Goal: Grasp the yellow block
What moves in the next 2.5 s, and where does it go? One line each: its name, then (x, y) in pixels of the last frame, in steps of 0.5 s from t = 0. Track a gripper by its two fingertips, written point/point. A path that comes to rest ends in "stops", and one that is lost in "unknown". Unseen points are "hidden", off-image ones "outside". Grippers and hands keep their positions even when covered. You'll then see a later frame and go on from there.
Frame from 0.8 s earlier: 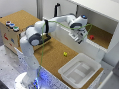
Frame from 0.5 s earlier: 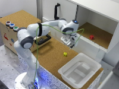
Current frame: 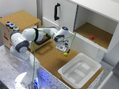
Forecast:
gripper: (65, 50)/(59, 48) (64, 52)/(58, 51) (67, 52)/(61, 52) (69, 53)/(62, 52) (69, 52)/(63, 52) (68, 52)/(65, 52)

